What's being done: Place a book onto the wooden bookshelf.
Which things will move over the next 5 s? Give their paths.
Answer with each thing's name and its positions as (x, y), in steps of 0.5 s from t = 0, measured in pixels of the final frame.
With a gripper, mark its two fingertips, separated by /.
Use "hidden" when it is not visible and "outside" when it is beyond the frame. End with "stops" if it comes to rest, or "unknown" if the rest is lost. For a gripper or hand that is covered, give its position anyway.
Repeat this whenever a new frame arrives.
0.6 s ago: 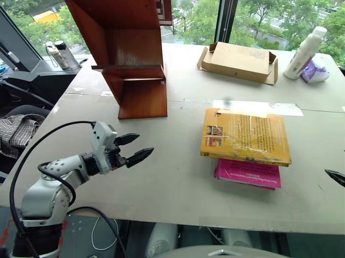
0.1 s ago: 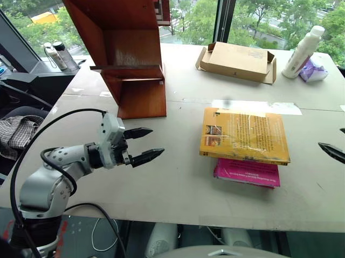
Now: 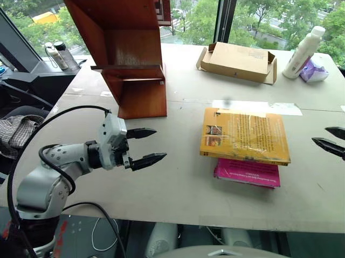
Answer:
yellow book: (245, 136) (241, 136) (237, 135) (226, 133) (211, 127) (210, 126) (210, 126) (210, 126) (204, 121) (199, 108) (205, 67)
pink book: (247, 150) (246, 150) (244, 150) (234, 146) (217, 141) (214, 139) stops
left gripper: (157, 131)/(167, 154) (160, 135)/(170, 158) (162, 139)/(174, 162) (163, 140)/(175, 163) (162, 139)/(176, 161) (163, 138)/(175, 152) (176, 134)/(183, 132) (190, 130)/(191, 113) (181, 121)/(181, 111) (174, 106)/(175, 99) (186, 57)/(194, 56)
right gripper: (325, 128)/(312, 138) (296, 133)/(287, 145) (267, 137)/(262, 152) (245, 137)/(240, 153) (230, 134)/(223, 148) (240, 138)/(229, 154) (256, 142)/(242, 165) (272, 147)/(255, 175) (278, 140)/(260, 168) (284, 129)/(265, 155) (288, 111)/(270, 135)

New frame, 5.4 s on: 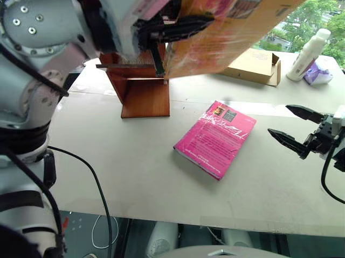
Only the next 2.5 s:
yellow book: (224, 19) (162, 22) (134, 46) (129, 55) (132, 56) (134, 57)
pink book: (214, 139) (214, 139) (208, 137) (207, 137) (209, 138) (210, 138)
left gripper: (203, 19)/(214, 19) (166, 14)/(170, 27) (143, 36)/(144, 52) (137, 57)/(141, 78) (138, 88)/(149, 104) (140, 119)/(157, 131)
right gripper: (285, 106)/(267, 129) (287, 93)/(268, 116) (287, 77)/(266, 101) (289, 79)/(268, 104) (296, 95)/(277, 117) (304, 110)/(286, 131)

